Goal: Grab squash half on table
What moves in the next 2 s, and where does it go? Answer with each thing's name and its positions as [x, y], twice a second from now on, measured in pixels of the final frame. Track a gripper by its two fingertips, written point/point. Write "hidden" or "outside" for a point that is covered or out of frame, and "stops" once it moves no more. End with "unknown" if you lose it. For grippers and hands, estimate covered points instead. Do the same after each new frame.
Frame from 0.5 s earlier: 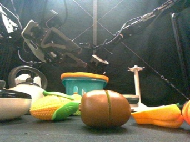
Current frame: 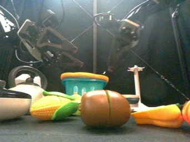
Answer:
right gripper: [114, 63]/[110, 71] [169, 83]/[148, 95] [175, 116]/[150, 113] [173, 126]/[148, 116] [171, 125]/[147, 116]

